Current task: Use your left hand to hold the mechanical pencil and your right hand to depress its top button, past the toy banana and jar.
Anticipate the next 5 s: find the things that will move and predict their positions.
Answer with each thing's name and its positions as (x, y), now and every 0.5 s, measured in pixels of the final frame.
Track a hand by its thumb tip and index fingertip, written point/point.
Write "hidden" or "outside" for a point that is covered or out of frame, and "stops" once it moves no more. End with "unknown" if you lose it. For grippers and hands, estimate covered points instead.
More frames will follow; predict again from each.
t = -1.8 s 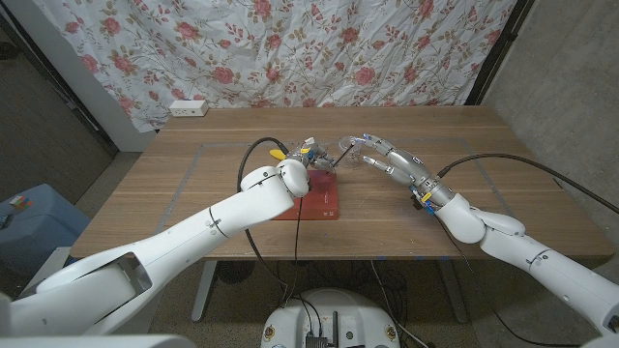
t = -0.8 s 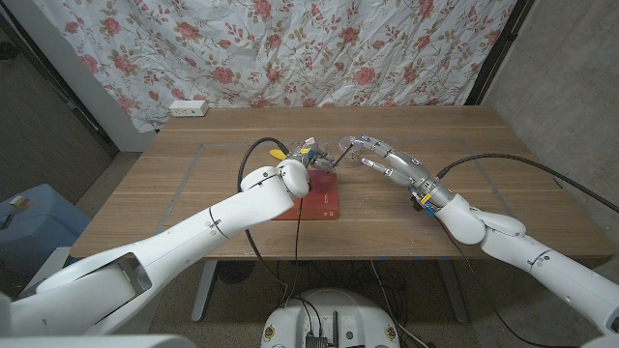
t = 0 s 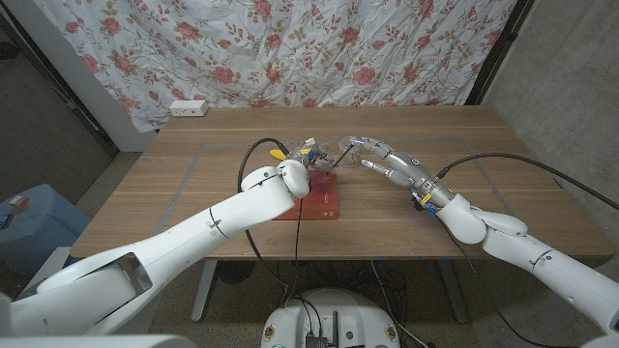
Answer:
dark mechanical pencil: (339, 159) (339, 159) (339, 159) (339, 159) (339, 159) (339, 159) (338, 159) (335, 159) (332, 158) (324, 159) (314, 161)
left robot hand: (332, 170)/(335, 163) (331, 170)/(334, 163) (331, 169)/(334, 162) (331, 168)/(334, 161) (331, 169)/(334, 162) (332, 169)/(334, 162) (330, 168)/(332, 161) (326, 167)/(329, 160) (322, 166)/(325, 159) (313, 166)/(317, 159) (302, 167)/(306, 160)
right robot hand: (362, 161)/(351, 142) (362, 162)/(352, 143) (363, 162)/(353, 144) (363, 162)/(353, 145) (364, 161)/(353, 145) (366, 159)/(355, 144) (371, 152)/(362, 138) (378, 144)/(370, 130) (385, 135)/(378, 122) (389, 129)/(383, 117) (394, 125)/(389, 115)

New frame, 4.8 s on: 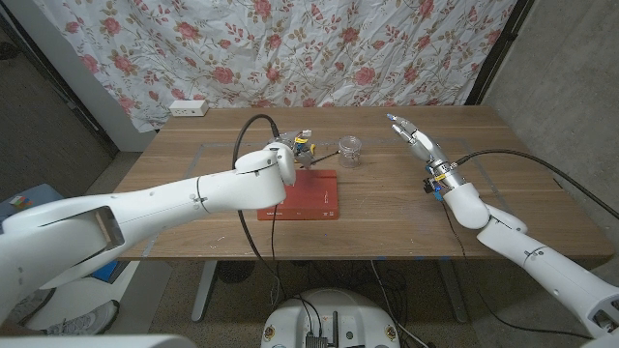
dark mechanical pencil: (319, 159) (306, 163) (294, 168) (281, 171) (277, 174) (277, 178) (275, 182) stops
left robot hand: (308, 166)/(311, 159) (293, 168)/(297, 161) (281, 173)/(285, 166) (269, 175)/(272, 169) (264, 177)/(268, 171) (264, 182)/(269, 175) (263, 185)/(268, 178) (261, 187)/(267, 179) (259, 187)/(266, 179) stops
right robot hand: (392, 126)/(387, 115) (398, 124)/(393, 114) (401, 133)/(398, 116) (401, 138)/(399, 118) (401, 142)/(402, 120) (402, 143)/(403, 122) (402, 146)/(404, 125) stops

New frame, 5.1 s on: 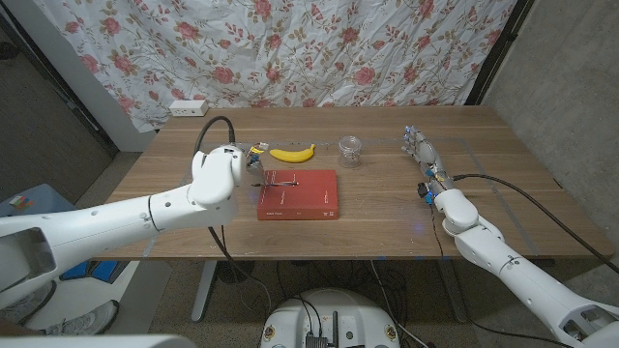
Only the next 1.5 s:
left robot hand: (258, 182)/(264, 175) (261, 169)/(262, 160) (265, 159)/(261, 148) (268, 152)/(261, 141)

